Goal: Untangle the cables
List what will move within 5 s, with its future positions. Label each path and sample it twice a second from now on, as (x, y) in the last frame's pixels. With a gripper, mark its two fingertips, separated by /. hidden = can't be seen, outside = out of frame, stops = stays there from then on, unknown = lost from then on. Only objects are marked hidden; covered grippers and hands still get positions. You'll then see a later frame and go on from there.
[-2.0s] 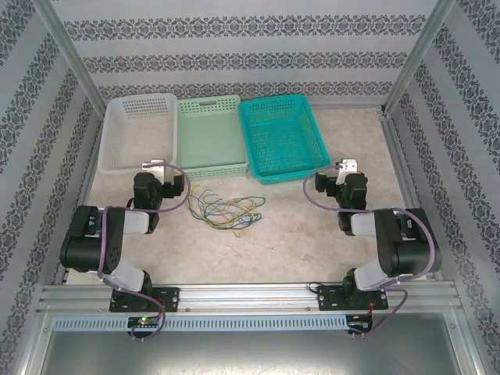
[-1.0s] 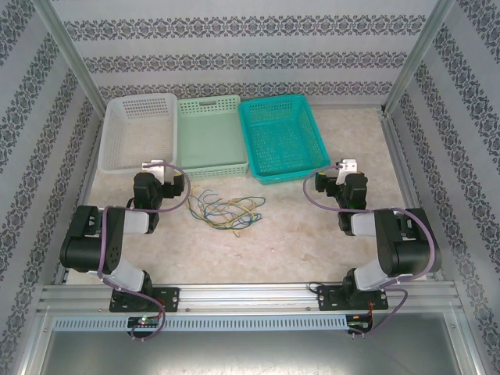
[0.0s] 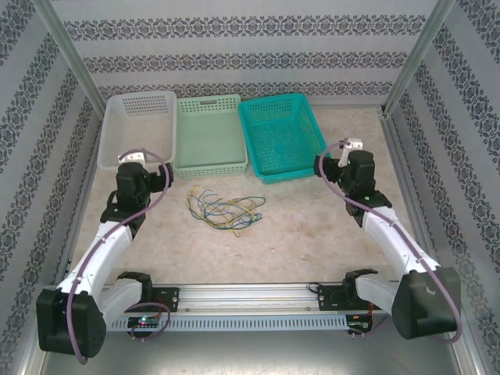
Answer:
white plastic basket: (138, 130) (138, 130) (154, 130) (170, 130) (183, 131) (182, 135) (182, 139) stops
pale green plastic basket: (210, 136) (210, 136) (225, 136) (241, 136) (253, 137) (254, 139) stops
teal plastic basket: (284, 138) (284, 138) (298, 139) (311, 140) (323, 141) (326, 141) (328, 141) stops
yellow cable: (234, 211) (234, 211) (234, 211) (234, 211) (234, 211) (234, 211) (234, 211) (234, 211) (235, 209) (244, 199) (257, 182)
robot's left gripper: (135, 171)/(164, 165) (153, 130)/(179, 127) (163, 147)/(184, 145) (180, 150)/(186, 150) (209, 158)/(218, 158) (207, 164)/(220, 163) (208, 174)/(223, 170) (193, 160)/(219, 153) (189, 165)/(214, 158) (201, 166)/(225, 163) (233, 168)/(253, 172)
robot's right gripper: (320, 157)/(344, 159) (304, 150)/(325, 153) (308, 158)/(329, 161) (308, 159)/(328, 164) (305, 170)/(323, 173) (269, 190)/(285, 186) (249, 202)/(263, 197) (240, 210)/(252, 203) (246, 207)/(246, 206) (252, 177)/(253, 177) (265, 152)/(266, 152)

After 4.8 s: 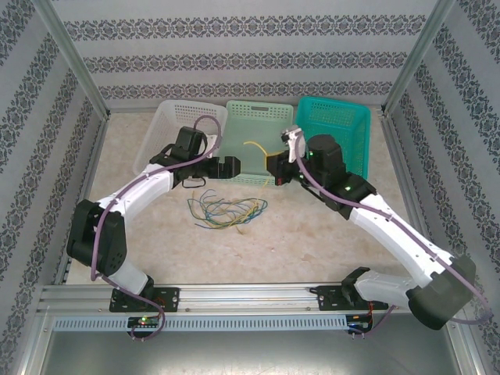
yellow cable: (253, 190) (264, 171) (288, 147) (324, 124) (328, 126) (333, 129) (329, 145) (328, 151) stops
robot's left gripper: (217, 168)/(239, 169) (249, 168)/(265, 175) (267, 180)/(276, 186) (272, 176)/(277, 179) (259, 166)/(276, 175) (233, 163)/(256, 173) (209, 175)/(235, 181) (200, 183)/(227, 189) (200, 198)/(226, 203) (206, 209)/(230, 214) (218, 207)/(237, 210)
robot's right gripper: (265, 159)/(265, 159) (268, 144)/(269, 143) (297, 124)/(298, 124) (345, 107)/(346, 107) (365, 89)/(365, 90) (340, 115)/(341, 115) (312, 135)/(333, 144) (293, 144)/(317, 150) (245, 202)/(266, 207) (248, 216)/(249, 216) (252, 193)/(254, 193)

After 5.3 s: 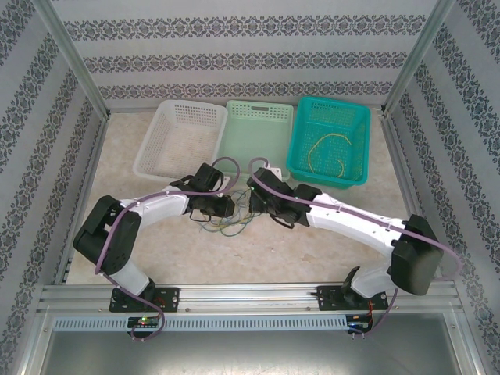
yellow cable: (231, 213) (236, 210) (233, 212) (232, 214) (235, 216) (238, 218) (240, 220) (242, 223) (244, 226) (246, 226) (249, 225)
green cable: (233, 215) (242, 213) (237, 213) (235, 214) (238, 215) (241, 216) (243, 220) (243, 225) (244, 230) (242, 228) (239, 224)
green cable: (233, 209) (237, 206) (234, 208) (233, 210) (236, 211) (238, 212) (240, 213) (242, 214) stops
blue cable: (231, 212) (233, 211) (233, 217) (234, 220) (238, 222) (242, 223) (243, 225) stops
robot's left gripper: (229, 210)/(232, 211) (229, 210)/(231, 210) (215, 189)/(237, 195) (229, 194)/(245, 200) (242, 204)/(254, 209) (244, 202)/(252, 205) (238, 194)/(253, 201) (236, 193)/(252, 200) (236, 194)/(252, 201) (234, 193)/(251, 201) (231, 180)/(250, 190)
robot's right gripper: (257, 198)/(258, 198) (274, 205)/(276, 205) (262, 201)/(263, 201) (252, 197)/(254, 197) (250, 178)/(252, 178) (270, 178)/(273, 178) (268, 189)/(273, 190) (276, 214)/(287, 216) (272, 217)/(272, 217) (274, 199)/(275, 199) (278, 182)/(279, 182)

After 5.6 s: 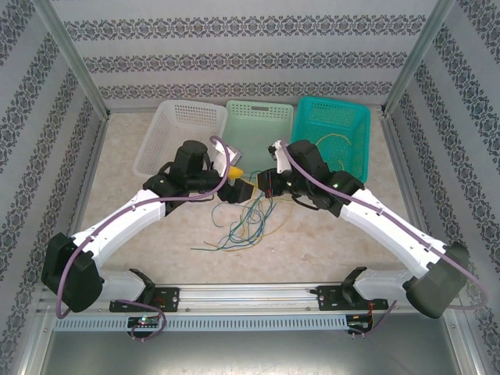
green cable: (235, 218) (232, 219) (229, 221) (230, 236) (233, 238) (221, 197) (205, 148) (202, 150) (198, 156) stops
robot's left gripper: (243, 174)/(256, 188) (248, 180)/(253, 187) (248, 181)/(251, 185) (243, 184)/(244, 187) (229, 177)/(237, 192) (170, 148)/(202, 158) (140, 154)/(173, 153) (142, 157)/(174, 156) (142, 157)/(174, 156) (176, 177)/(202, 180) (220, 214)/(238, 225)
robot's right gripper: (258, 180)/(258, 180) (252, 180)/(252, 180) (250, 182)/(251, 182) (246, 200)/(247, 199) (237, 213)/(237, 213) (239, 165)/(240, 165) (217, 121)/(217, 121) (216, 126)/(218, 127) (208, 125)/(215, 128) (229, 144)/(243, 147) (270, 181)/(285, 186)

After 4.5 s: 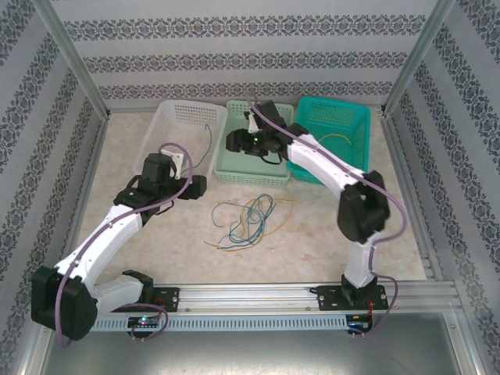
green cable: (245, 214) (245, 214) (245, 214) (244, 210) (243, 206) (238, 203) (234, 200) (235, 200) (238, 205) (238, 204) (236, 201)
blue cable: (247, 227) (247, 227) (247, 227) (249, 224) (252, 221) (252, 223) (252, 223) (253, 223) (255, 224) (258, 224) (262, 222)
robot's left gripper: (177, 177)/(202, 181) (220, 215)/(238, 225) (231, 224)/(243, 232) (235, 220)/(235, 221) (223, 194)/(223, 194) (209, 179)/(209, 179) (193, 163)/(194, 163) (208, 178)/(208, 179) (214, 185)/(215, 185) (214, 184)/(215, 185) (212, 181)/(212, 181)
robot's right gripper: (229, 145)/(244, 148) (270, 181)/(285, 186) (265, 207)/(280, 212) (265, 218)/(276, 221) (272, 220)/(276, 222) (275, 221)/(276, 221) (275, 221)/(276, 221) (270, 213)/(281, 218) (264, 207)/(279, 207) (249, 223)/(262, 219) (267, 217)/(268, 217)

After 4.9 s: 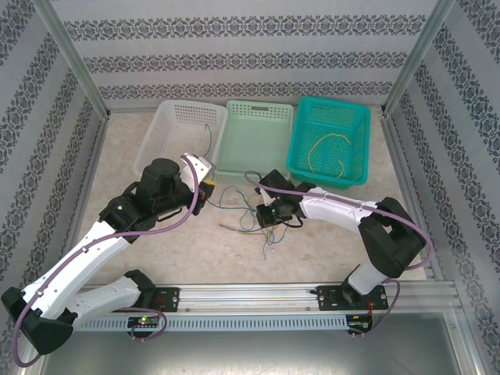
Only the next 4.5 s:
yellow cable: (259, 219) (263, 215) (267, 212) (270, 209) stops
green cable: (237, 203) (232, 191) (226, 179) (227, 177) (238, 190) (244, 199) (247, 202) (246, 199) (241, 199) (233, 176)
blue cable: (262, 223) (266, 220) (270, 217) (272, 215) stops
robot's left gripper: (213, 183)/(214, 183) (200, 175)/(200, 175) (191, 171)/(192, 171) (196, 171)/(197, 172) (208, 181)/(209, 181) (215, 188)/(216, 188) (218, 191)/(219, 192) (214, 188)/(215, 189) (206, 189)/(206, 190) (199, 179)/(199, 180)
robot's right gripper: (262, 220)/(263, 220) (283, 204)/(284, 204) (281, 216)/(282, 216) (261, 204)/(278, 207) (274, 185)/(289, 190) (268, 190)/(284, 193) (258, 188)/(272, 190) (267, 184)/(268, 184) (285, 185)/(285, 186) (275, 167)/(285, 178)

